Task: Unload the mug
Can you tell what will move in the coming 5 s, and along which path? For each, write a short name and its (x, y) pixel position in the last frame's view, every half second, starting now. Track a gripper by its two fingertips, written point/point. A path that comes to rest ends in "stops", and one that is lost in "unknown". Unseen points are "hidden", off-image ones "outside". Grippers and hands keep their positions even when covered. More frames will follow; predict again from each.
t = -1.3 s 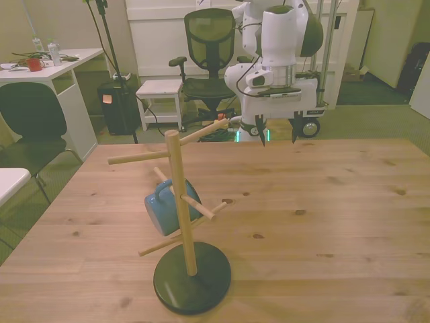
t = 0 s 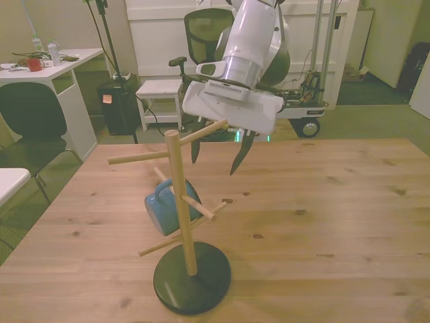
blue mug: (173, 207) (173, 207) (173, 207) (173, 207) (173, 207) (172, 208) (174, 207) (180, 204) (188, 198) (186, 187) (187, 173)
gripper: (197, 162)/(231, 172) (175, 175)/(209, 191) (161, 173)/(192, 189) (149, 185)/(178, 204) (145, 188)/(174, 208) (155, 193)/(173, 205) (163, 198)/(166, 200) (169, 197)/(169, 197) (175, 187)/(175, 187) (176, 174)/(176, 174) (159, 166)/(159, 166)

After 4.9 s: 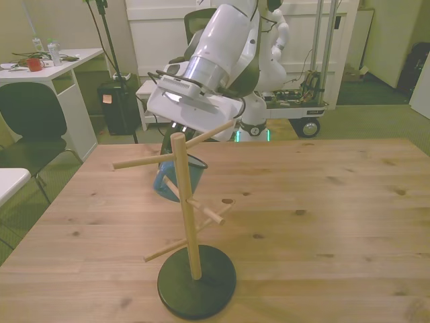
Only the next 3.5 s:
blue mug: (180, 178) (215, 151) (256, 146) (269, 166) (262, 181) (259, 185) stops
gripper: (164, 168)/(164, 168) (177, 148)/(177, 148) (255, 140)/(255, 140) (255, 170)/(255, 170) (248, 184)/(248, 184) (244, 185)/(244, 185) (244, 185)/(244, 185) (242, 183)/(247, 183)

